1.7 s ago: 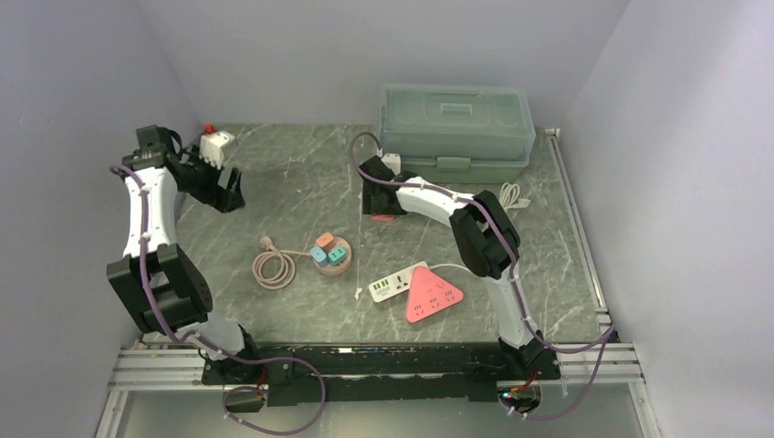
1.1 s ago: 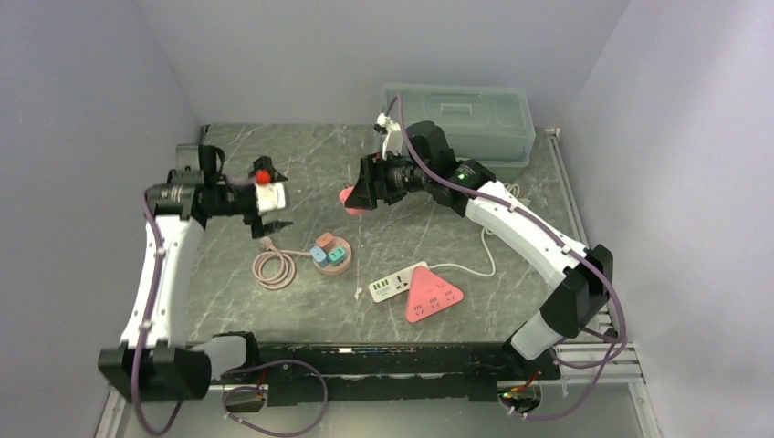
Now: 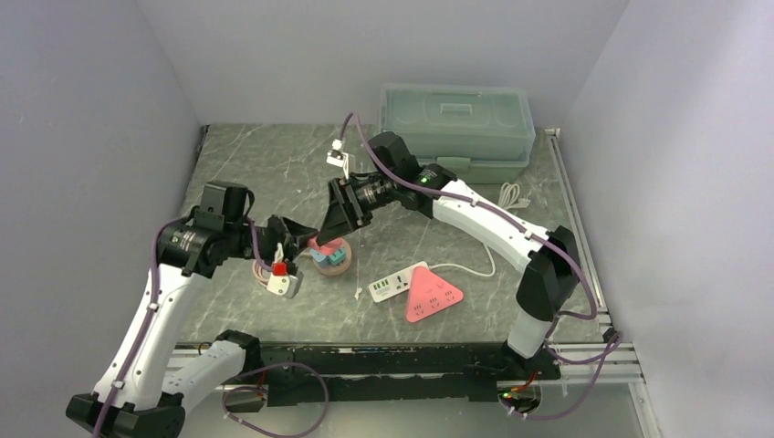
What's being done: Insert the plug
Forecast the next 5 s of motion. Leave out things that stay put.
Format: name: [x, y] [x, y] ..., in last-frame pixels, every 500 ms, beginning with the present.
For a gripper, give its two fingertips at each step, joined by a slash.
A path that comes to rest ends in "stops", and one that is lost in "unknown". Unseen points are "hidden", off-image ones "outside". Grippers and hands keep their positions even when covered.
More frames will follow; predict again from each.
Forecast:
small pink plug adapter: [328, 243] [337, 238] [346, 232] [345, 231] [335, 211] [327, 202] [323, 201] [321, 202] [321, 205] [324, 206] [346, 199]
robot's left gripper: [318, 235]/[316, 240] [329, 246]/[329, 251] [338, 237]/[338, 240] [336, 218]/[337, 249] [312, 193]/[323, 239] [312, 176]/[324, 221] [316, 187]/[322, 215] [316, 188]/[322, 216] [317, 194]/[322, 223] [317, 193]/[322, 222] [325, 193]/[331, 236]
robot's right gripper: [318, 240]/[328, 236] [348, 211]/[362, 195] [339, 224]/[347, 208] [338, 224]/[340, 221] [333, 194]/[336, 192] [319, 192]/[322, 191] [313, 196]/[321, 192] [306, 208]/[310, 205] [305, 209]/[313, 204] [306, 212]/[312, 208] [339, 194]/[343, 193]

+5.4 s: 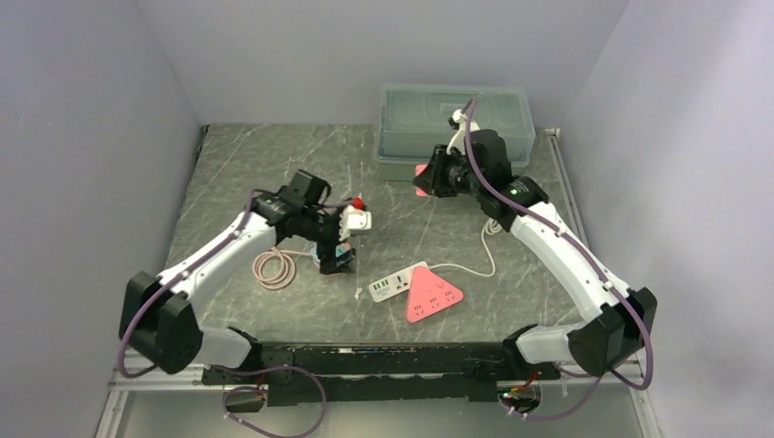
small pink plug adapter: [423, 180] [447, 188] [453, 192] [454, 195] [451, 204] [444, 223] hidden hidden hidden hidden hidden
pink triangular power strip: [431, 294] [431, 294] [429, 296] [427, 298] [419, 291] [410, 281] stops
white power strip: [398, 281] [398, 281] [399, 279] [400, 277] [404, 264] [408, 250] hidden hidden hidden [409, 248] [409, 248]
robot's left gripper: [355, 237]/[354, 270] [371, 260]/[368, 289] [386, 273]/[381, 304] [382, 271]/[380, 300] [385, 249]/[374, 275] [400, 222]/[383, 247] [383, 206]/[372, 236] [295, 165]/[312, 196] [247, 207]/[274, 220] [253, 220]/[279, 230] [251, 219]/[278, 229]
robot's right gripper: [415, 181]/[420, 181] [444, 190]/[449, 190] [448, 198]/[453, 198] [448, 197]/[453, 197] [447, 200]/[452, 200] [436, 225]/[441, 224] [420, 246]/[426, 244] [396, 275]/[401, 271] [397, 280]/[401, 275] [412, 297]/[415, 292] [415, 298]/[419, 293]

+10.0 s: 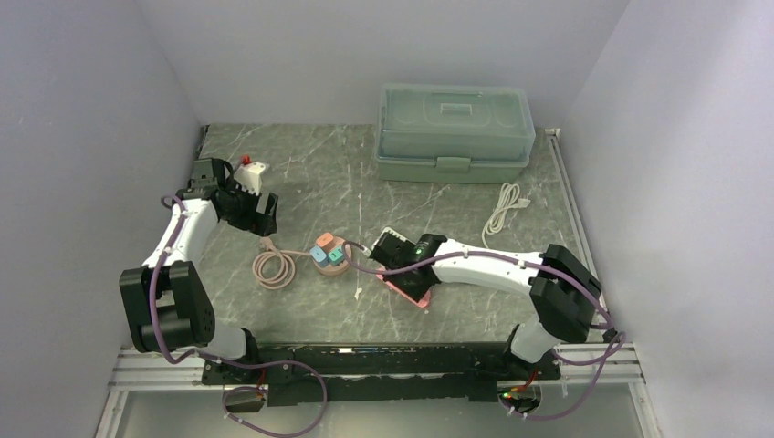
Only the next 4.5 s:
robot's left gripper: [248, 218]/[276, 229] [246, 216]/[274, 227] [244, 212]/[272, 223] [241, 209]/[270, 220] [238, 208]/[267, 218] [235, 207]/[264, 216] [234, 205]/[263, 214] [247, 214]/[275, 218] [254, 223]/[282, 225] [254, 222]/[283, 224]
robot's right gripper: [416, 295]/[421, 288] [400, 287]/[415, 271] [413, 288]/[420, 279] [418, 288]/[422, 283] [418, 289]/[421, 284] [417, 290]/[422, 284] [396, 264]/[424, 239] [498, 213]/[533, 224] [514, 220]/[544, 236] [501, 217]/[533, 228]

